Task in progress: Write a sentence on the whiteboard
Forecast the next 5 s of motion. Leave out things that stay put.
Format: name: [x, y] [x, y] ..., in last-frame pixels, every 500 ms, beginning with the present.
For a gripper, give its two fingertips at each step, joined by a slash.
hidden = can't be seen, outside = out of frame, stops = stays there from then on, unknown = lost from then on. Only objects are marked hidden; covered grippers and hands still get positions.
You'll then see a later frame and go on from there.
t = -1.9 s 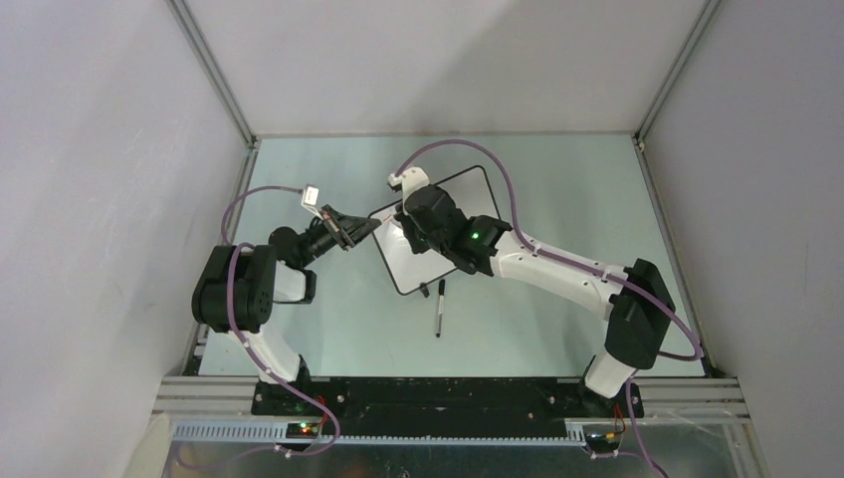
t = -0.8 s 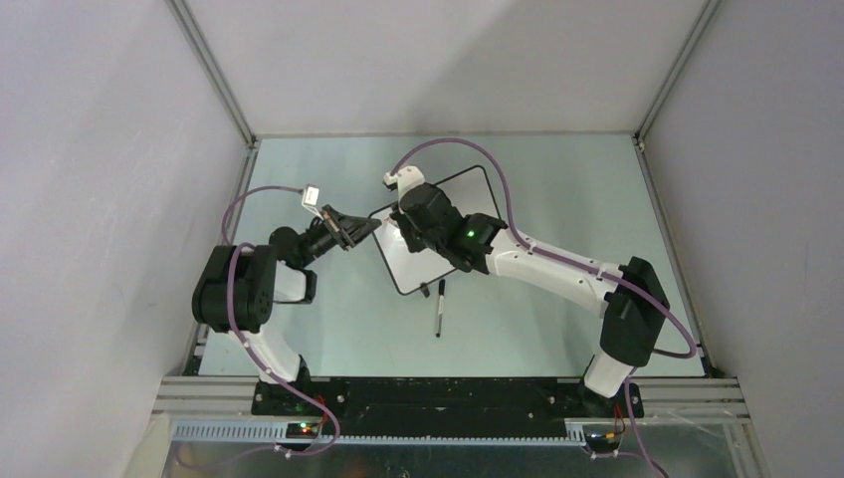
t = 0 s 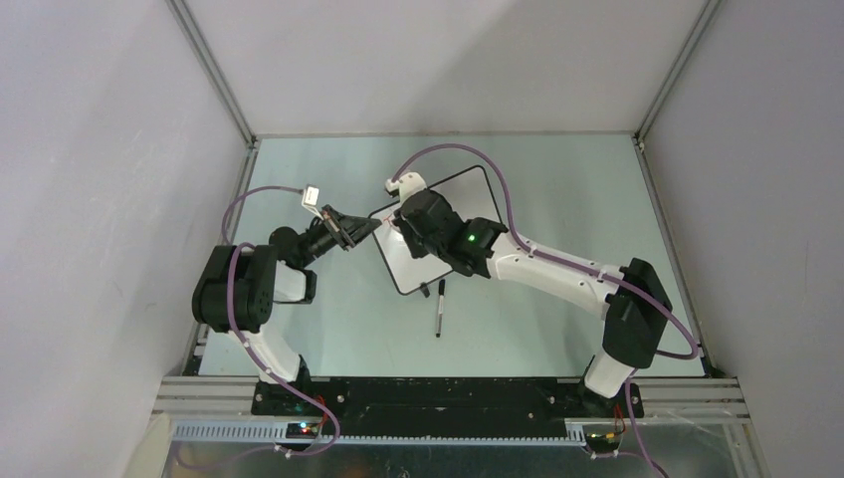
black-framed whiteboard: [438, 230] [438, 230] [439, 230] [439, 230] [445, 230] [455, 237] stops
red marker with white barrel: [417, 236] [418, 240] [431, 238] [448, 236] [455, 236] [463, 243] [467, 249] stops
robot's left gripper: [380, 221]/[380, 221] [380, 221]/[381, 221] [381, 222]/[384, 223] [383, 224]/[383, 224] [389, 223]/[389, 223] [400, 228]/[400, 228] [403, 235]/[404, 237] [389, 243]/[396, 247] [348, 242]/[372, 241] [322, 256]/[348, 248] [351, 256]/[376, 253]
robot's right gripper: [409, 236]/[411, 235] [411, 241]/[413, 240] [419, 232]/[421, 231] [437, 230]/[439, 229] [442, 228]/[444, 227] [461, 228]/[463, 227] [454, 238]/[456, 237] [455, 239]/[457, 238] [458, 240]/[460, 239] stops

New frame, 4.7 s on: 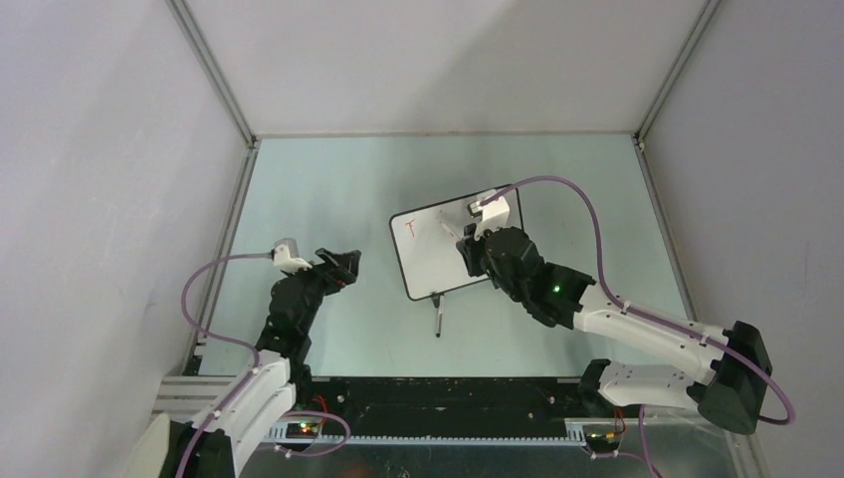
red marker with white barrel: [472, 251] [473, 250] [473, 250] [470, 251] [467, 252] [464, 254] [460, 256] [455, 255] [450, 251] [451, 249] [451, 240]
robot's left gripper: [332, 261]/[357, 251] [374, 251]/[397, 256] [388, 248]/[406, 253] [391, 241]/[407, 245] [395, 245]/[405, 247] stops
robot's right gripper: [460, 242]/[462, 242] [462, 240]/[465, 239] [462, 240]/[464, 239] [461, 240]/[464, 239] [455, 243]/[457, 242] [450, 247]/[452, 246] [447, 251]/[449, 249] [443, 252]/[445, 251] [438, 247]/[440, 246] [439, 245]/[441, 244] [442, 233]/[444, 232]

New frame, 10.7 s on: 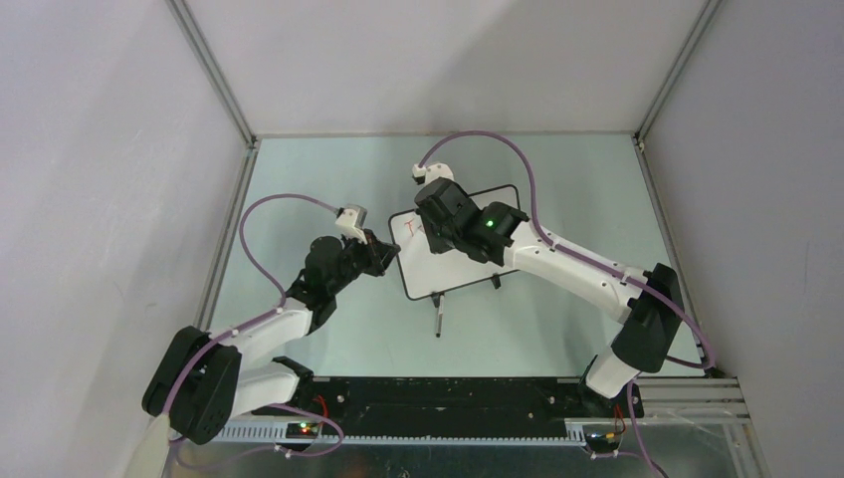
red marker with white barrel: [439, 235] [439, 239] [440, 239] [443, 238] [445, 236] [445, 234] [446, 230] [444, 230] [441, 232] [450, 232] [456, 233]

